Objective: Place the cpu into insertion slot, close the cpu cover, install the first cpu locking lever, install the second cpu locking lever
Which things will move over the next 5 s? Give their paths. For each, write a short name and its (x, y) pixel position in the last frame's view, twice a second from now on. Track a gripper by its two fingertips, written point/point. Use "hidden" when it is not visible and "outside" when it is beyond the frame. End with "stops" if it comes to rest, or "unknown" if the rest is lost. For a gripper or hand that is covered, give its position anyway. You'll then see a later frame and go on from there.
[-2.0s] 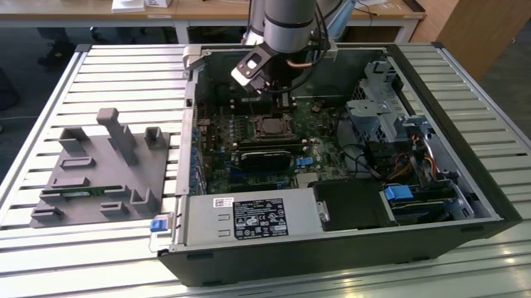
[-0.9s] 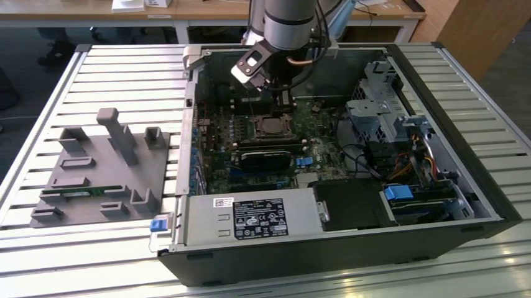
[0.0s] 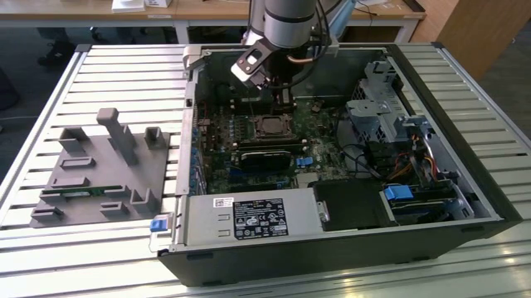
gripper: (277, 118)/(277, 118) (277, 118)/(277, 117) (277, 117)/(277, 117) (277, 117)/(277, 116) (277, 116)/(277, 116) (277, 115)/(277, 115) (278, 114)/(277, 113) (278, 111)/(278, 110) stops

